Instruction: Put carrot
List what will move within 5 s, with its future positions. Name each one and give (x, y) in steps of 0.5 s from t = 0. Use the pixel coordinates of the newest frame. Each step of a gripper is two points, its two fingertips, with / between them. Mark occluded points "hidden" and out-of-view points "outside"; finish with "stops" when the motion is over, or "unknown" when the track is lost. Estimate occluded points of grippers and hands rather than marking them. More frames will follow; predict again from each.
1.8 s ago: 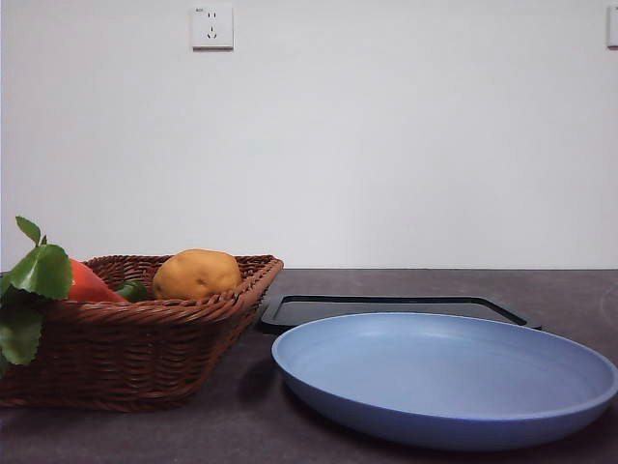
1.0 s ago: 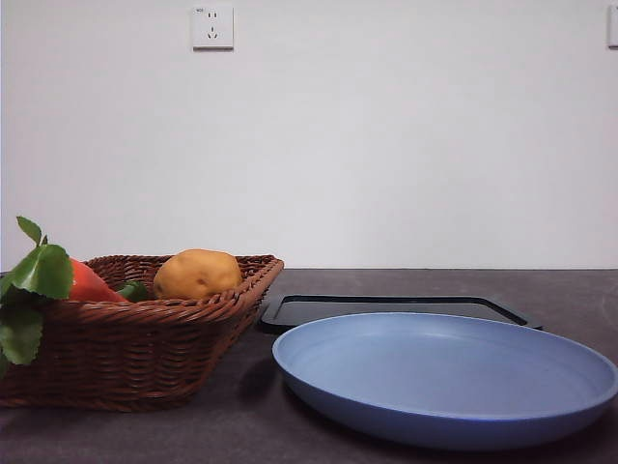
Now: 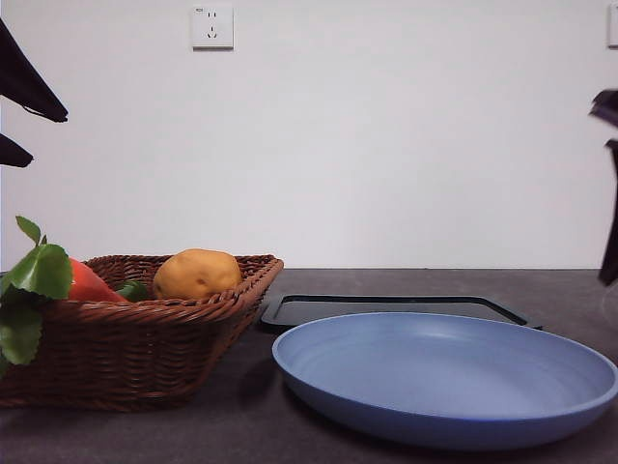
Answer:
carrot with green leaves: (75, 295) (75, 295) (75, 295) (75, 295) (81, 261) (207, 124) (363, 159) (403, 255) (469, 289) (416, 275) (405, 282)
blue plate: (445, 379) (445, 379) (461, 357) (472, 309) (473, 300) (473, 300) (473, 301) (473, 298) (462, 316) (413, 289) (403, 295)
left gripper: (66, 117)/(31, 160) (66, 117)/(31, 160) (79, 139)/(39, 188) (118, 260)/(70, 268) (133, 277)/(100, 269) (263, 130)/(242, 143) (427, 165)/(398, 171) (463, 246)/(413, 241) (377, 19)/(326, 46) outside outside
right gripper: (604, 283)/(616, 290) (574, 357)/(614, 375) (595, 343)/(615, 356) (606, 297)/(616, 307) (608, 289)/(616, 298) (608, 289)/(616, 298) (607, 288)/(616, 298) (607, 288)/(616, 298) (590, 305)/(602, 313) (502, 284)/(511, 288) (472, 289)/(500, 301)

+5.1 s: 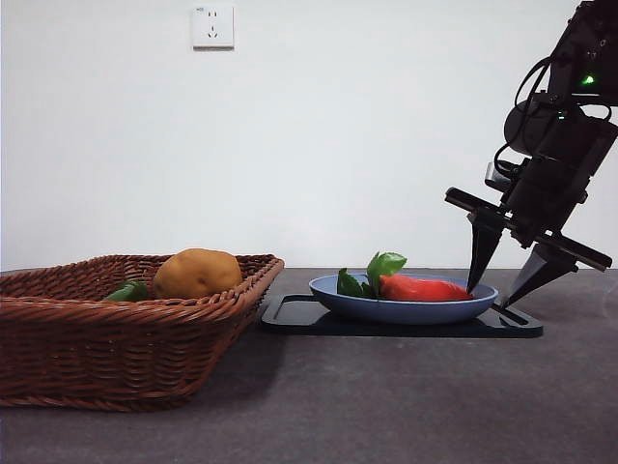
right gripper: (469, 292)/(503, 306) (506, 211)/(511, 211) outside (582, 53)/(586, 58) (591, 91)/(594, 99) stops

